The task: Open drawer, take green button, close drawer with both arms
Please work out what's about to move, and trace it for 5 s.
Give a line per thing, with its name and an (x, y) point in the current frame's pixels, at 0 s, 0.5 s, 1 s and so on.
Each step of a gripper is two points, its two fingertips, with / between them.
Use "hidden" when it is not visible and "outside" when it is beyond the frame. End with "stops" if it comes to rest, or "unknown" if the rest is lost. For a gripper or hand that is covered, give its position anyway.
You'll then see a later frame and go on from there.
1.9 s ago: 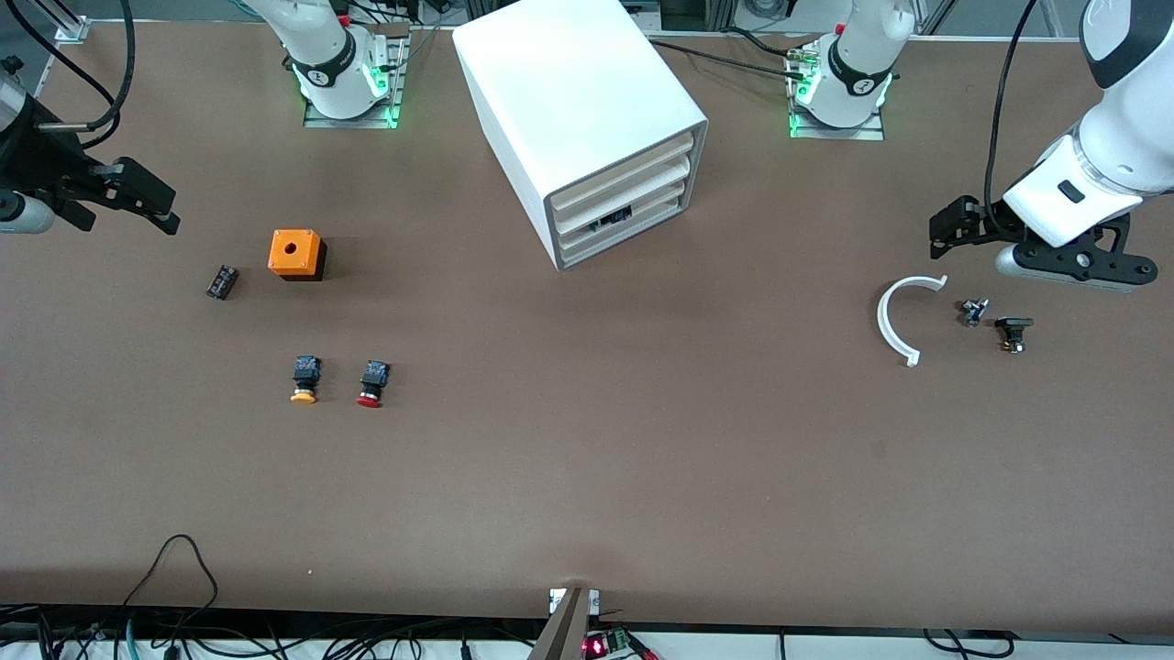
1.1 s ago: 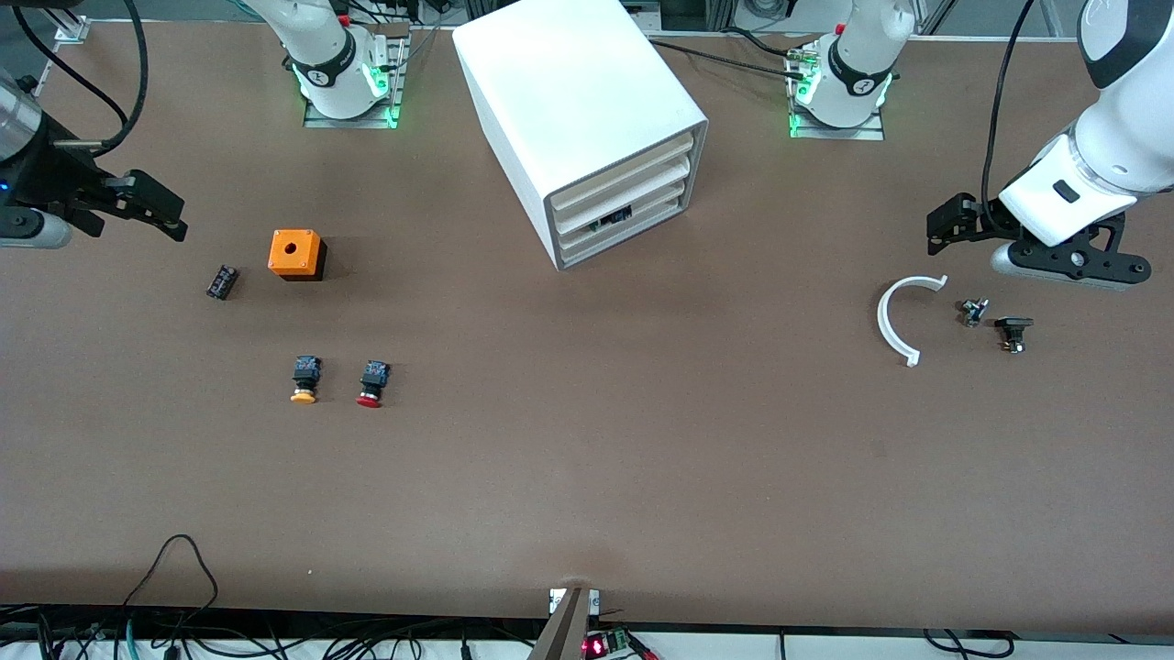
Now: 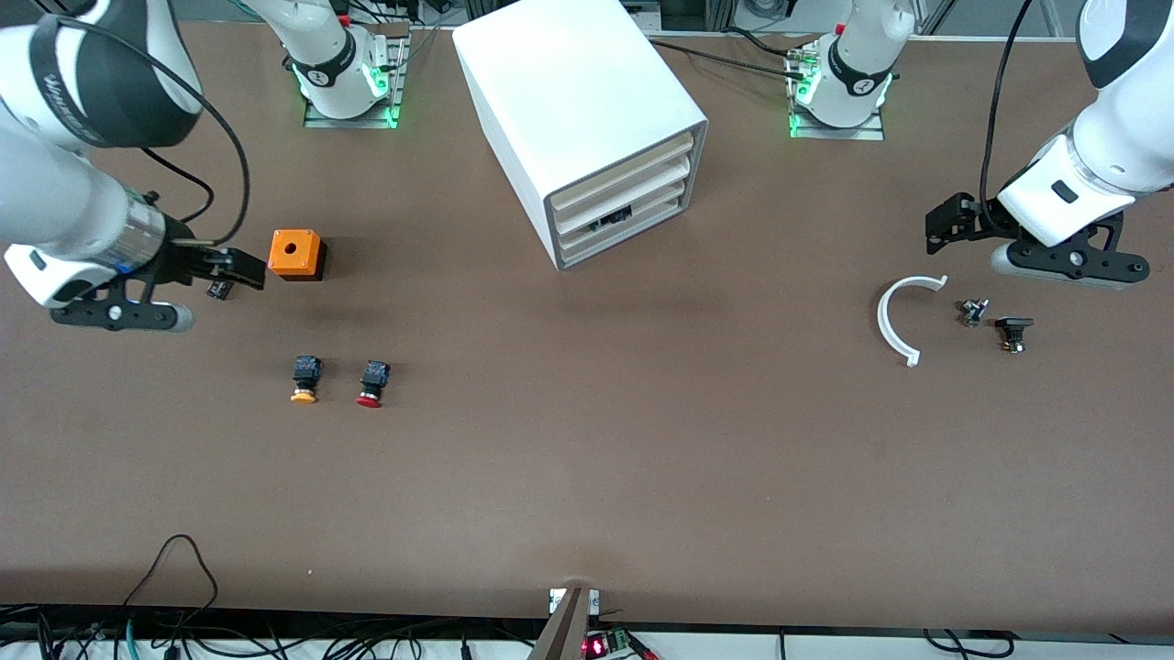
robot's left gripper: (930, 248)/(1002, 258) (925, 242)/(996, 253) (854, 184)/(914, 203) (772, 188)/(813, 214) (744, 225)/(769, 257) (704, 234)/(719, 268) (675, 212)/(683, 242) (663, 206)/(669, 232) (643, 197)/(652, 220) (638, 195)/(643, 209) (637, 199)/(638, 202)
robot's right gripper: (192, 279)/(258, 283) (247, 301)/(310, 306) (273, 304)/(334, 314) (326, 302)/(384, 318) (358, 315)/(416, 335) (392, 318)/(446, 343) (431, 321)/(477, 352) (453, 325)/(494, 359) (476, 322)/(514, 359) (501, 321)/(537, 358) (523, 318)/(559, 358)

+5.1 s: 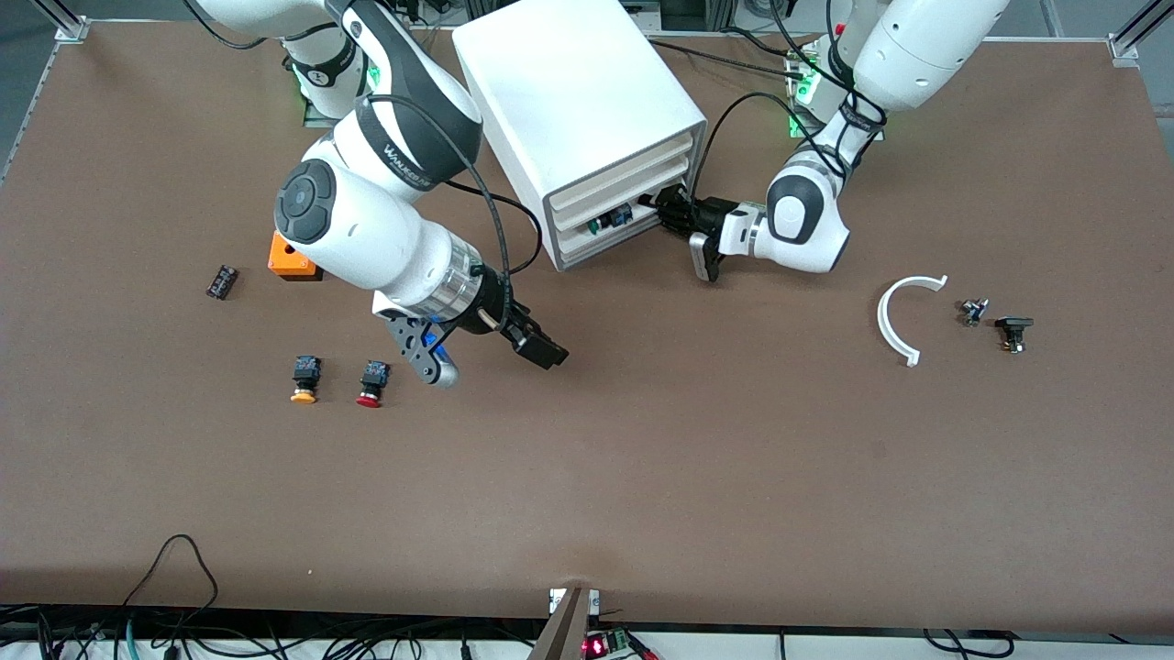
green push button: (611, 220) (636, 262) (649, 288) (649, 295) (649, 295) (649, 295) (649, 296) (644, 299) (602, 316) (534, 353) (489, 370)
white drawer: (600, 169) (623, 212) (638, 238) stops
robot's left gripper: (638, 201)/(639, 204) (669, 247)/(670, 250) (681, 273)/(683, 279) (707, 275)/(717, 300) (756, 269)/(775, 296) (796, 268)/(828, 290) (834, 279)/(886, 293) (873, 295)/(936, 307) (872, 312)/(936, 316) (813, 350)/(870, 337) (738, 355)/(786, 335)
robot's right gripper: (526, 318)/(562, 358) (546, 315)/(582, 355) (594, 299)/(630, 338) (622, 290)/(654, 328) (634, 286)/(662, 325) (641, 277)/(667, 316) (650, 278)/(668, 306) (648, 285)/(660, 303) (613, 296)/(628, 314) (533, 332)/(554, 344) (479, 352)/(502, 356)

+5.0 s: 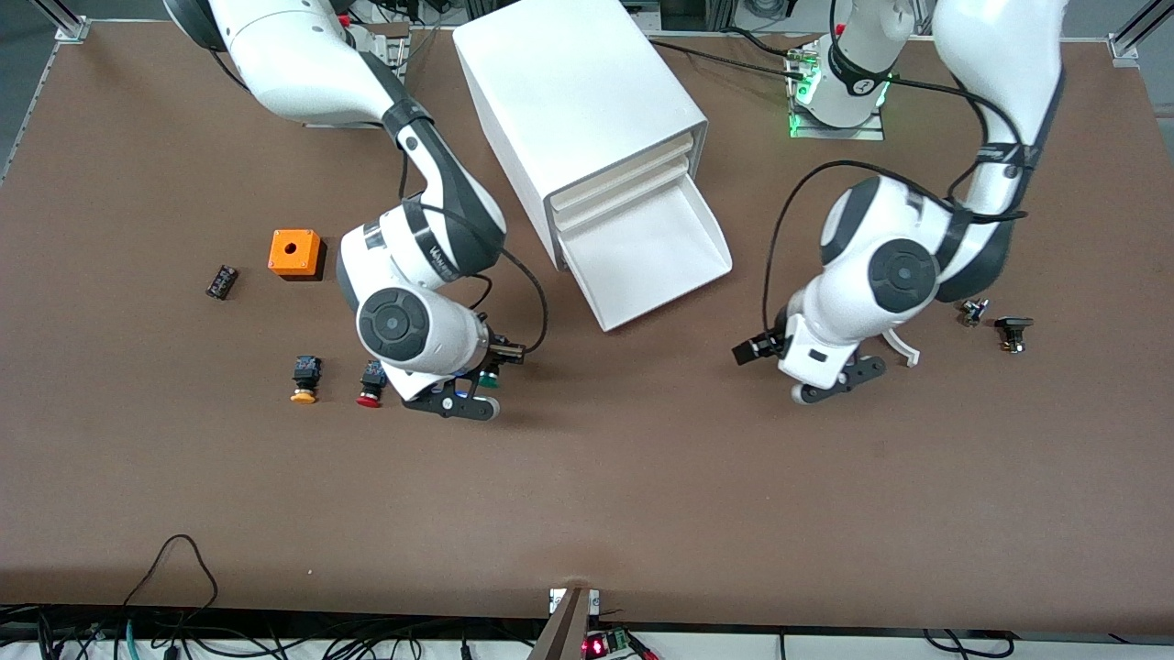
green push button: (490, 370) (456, 376) (442, 380) stops
white drawer: (640, 242) (640, 242) (640, 242) (639, 240) (630, 224) (617, 200) (604, 177) (599, 165) stops
robot's left gripper: (740, 355)/(788, 336) (696, 342)/(739, 320) (681, 336)/(723, 314) (665, 318)/(707, 299) (644, 290)/(687, 274) (619, 256)/(662, 240) (617, 246)/(660, 229) (613, 234)/(655, 217) (613, 232)/(656, 214) (647, 240)/(695, 223) (732, 269)/(791, 262)
robot's right gripper: (480, 352)/(503, 355) (432, 364)/(455, 365) (430, 369)/(452, 369) (424, 372)/(445, 373) (391, 383)/(440, 386) (299, 376)/(353, 383) (232, 335)/(291, 341) (170, 273)/(236, 279) (143, 251)/(211, 256) (137, 244)/(208, 249) (120, 244)/(194, 249)

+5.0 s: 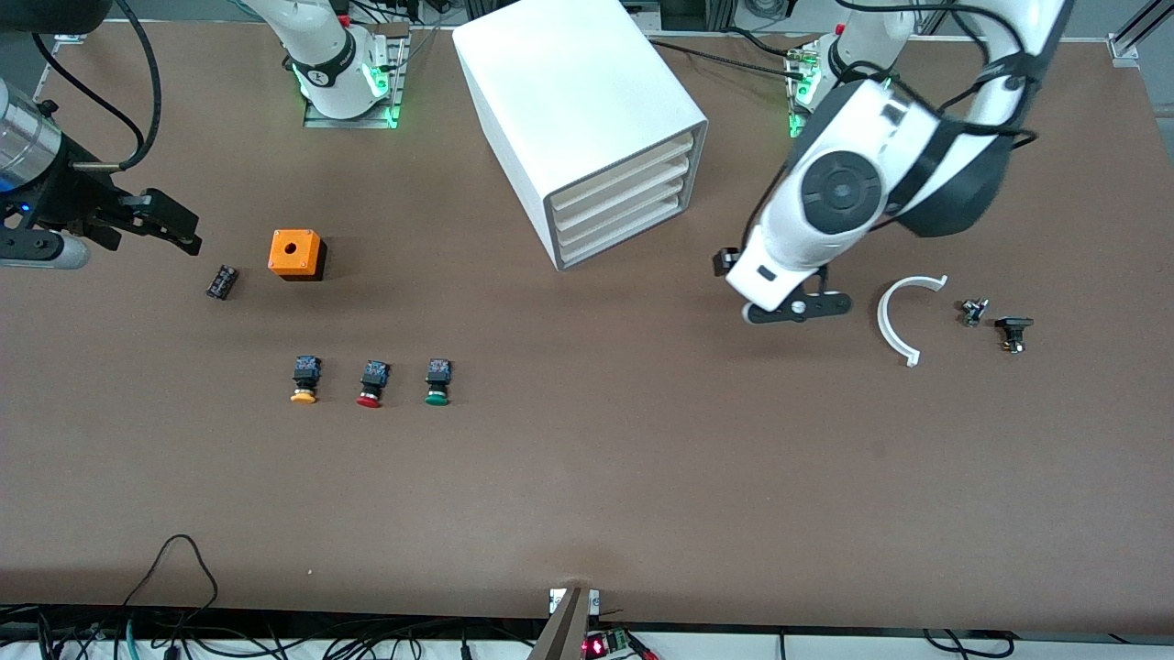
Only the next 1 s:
robot's left gripper: (730, 269)/(790, 262) (886, 277)/(954, 286) (943, 245)/(1014, 260)

